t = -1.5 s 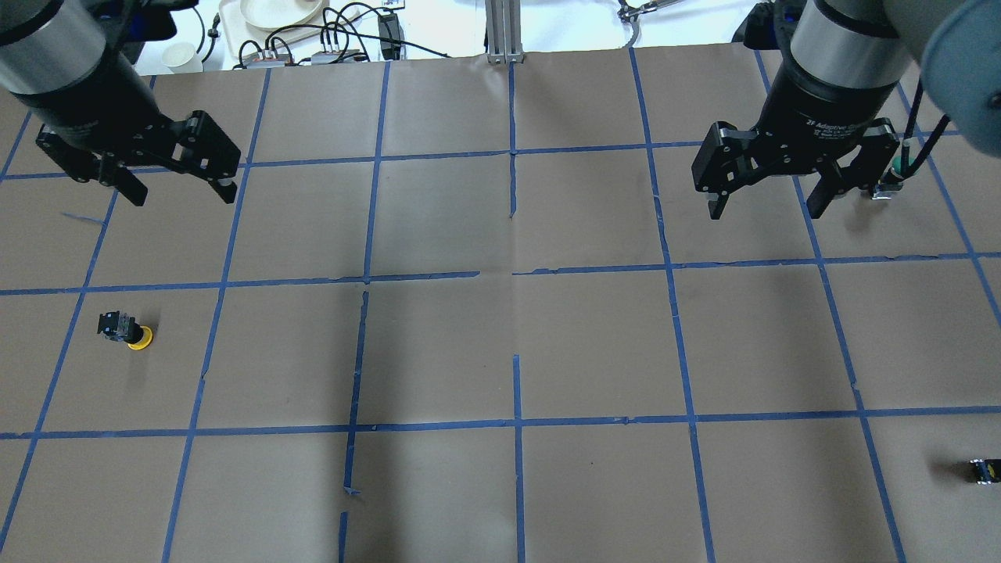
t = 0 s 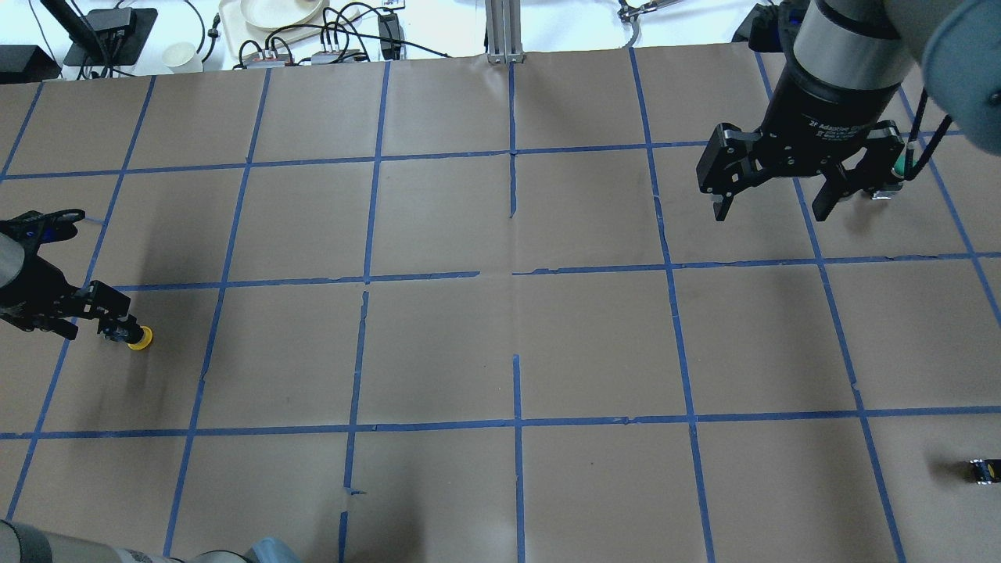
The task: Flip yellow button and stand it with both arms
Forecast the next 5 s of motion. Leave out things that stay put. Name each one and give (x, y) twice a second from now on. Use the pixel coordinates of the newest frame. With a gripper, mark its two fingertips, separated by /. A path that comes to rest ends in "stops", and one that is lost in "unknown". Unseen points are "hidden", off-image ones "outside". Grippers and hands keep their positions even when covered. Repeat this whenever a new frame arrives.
yellow push button: (125, 330) (125, 330) (133, 313) (145, 286) (237, 267) (348, 249) (487, 177) (540, 144) (551, 136) (555, 131) (558, 125)
robot's left gripper: (76, 333)/(130, 325) (91, 337)/(141, 330) (105, 331)/(130, 328) (119, 292)/(139, 291) (206, 257)/(223, 255) (349, 244)/(361, 232) (469, 189)/(477, 166) (523, 155)/(529, 128) (529, 149)/(535, 121) (532, 144)/(538, 116) (535, 139)/(540, 110)
robot's right gripper: (721, 215)/(812, 216) (727, 213)/(818, 215) (727, 212)/(818, 214) (725, 210)/(816, 212) (724, 209)/(814, 212) (703, 195)/(790, 216) (628, 156)/(693, 215) (614, 81)/(650, 165) (598, 45)/(618, 141) (594, 60)/(612, 157) (593, 85)/(609, 184)

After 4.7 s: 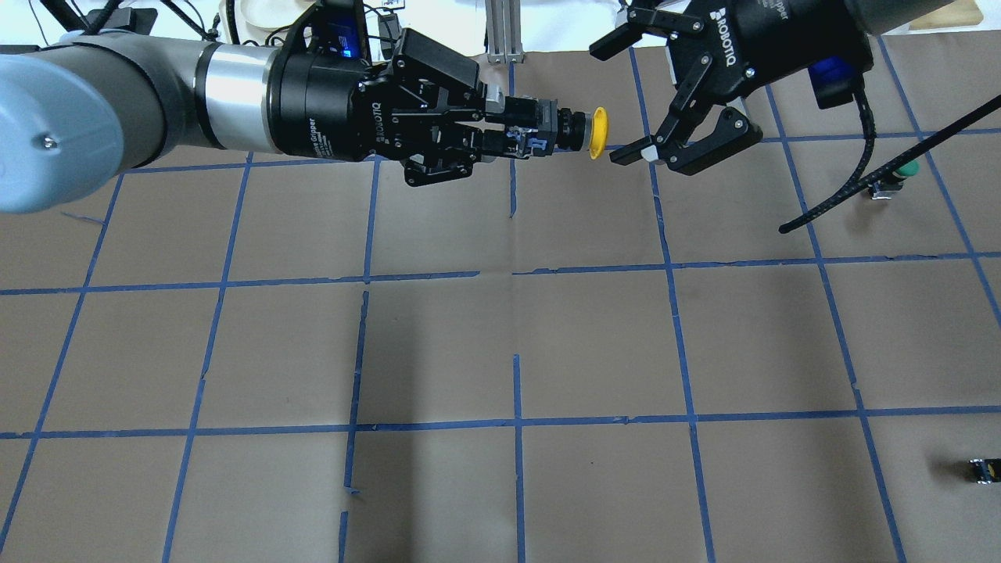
yellow push button: (557, 130) (559, 122) (560, 115) (560, 111) (560, 115) (560, 122) (560, 123) (601, 146) (689, 192) (797, 247) (859, 267)
robot's left gripper: (533, 143)/(539, 114) (535, 138)/(541, 109) (536, 131)/(541, 101) (536, 128)/(541, 97) (536, 130)/(541, 100) (537, 130)/(542, 99) (531, 149)/(540, 98) (498, 188)/(518, 117) (406, 235)/(454, 209) (287, 240)/(355, 234) (224, 198)/(302, 194)
robot's right gripper: (594, 71)/(612, 168) (591, 86)/(605, 185) (583, 80)/(595, 180) (579, 90)/(589, 177) (582, 89)/(595, 190) (574, 118)/(580, 168) (576, 118)/(582, 165) (598, 124)/(607, 168) (694, 191)/(718, 223) (799, 238)/(831, 250) (849, 245)/(880, 244)

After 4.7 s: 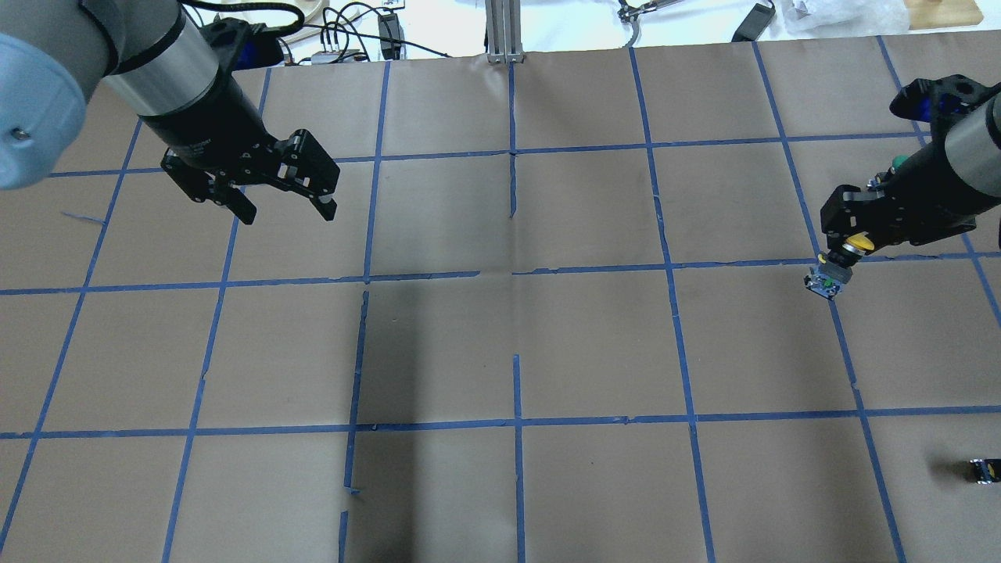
yellow push button: (837, 267) (872, 267) (906, 266) (915, 269) (916, 274) (919, 280) (927, 296) (926, 300) (930, 306) stops
robot's left gripper: (257, 221)/(330, 217) (210, 195)/(290, 191) (200, 199)/(281, 196) (205, 209)/(285, 205) (212, 216)/(291, 213) (217, 226)/(294, 223) (223, 228)/(300, 224) (245, 218)/(321, 217) (263, 202)/(337, 203) (243, 207)/(321, 210) (230, 211)/(309, 218)
robot's right gripper: (825, 242)/(856, 248) (867, 246)/(896, 242) (900, 246)/(927, 237) (914, 246)/(940, 236) (907, 261)/(933, 252) (922, 274)/(949, 266) (919, 285)/(946, 277) (917, 289)/(946, 281) (912, 297)/(976, 280) (930, 287)/(997, 279) (937, 240)/outside

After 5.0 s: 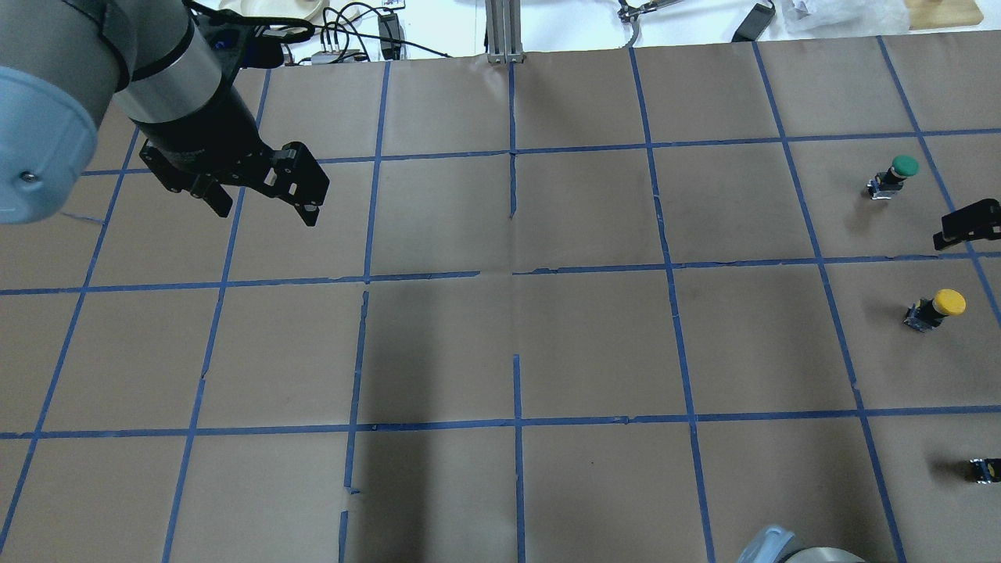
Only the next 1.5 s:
robot's left gripper: (231, 211)/(310, 218) (216, 208)/(296, 213) stops
robot's right gripper: (939, 245)/outside (871, 196)/(952, 207) (770, 213)/(862, 215) (739, 243)/(834, 244)

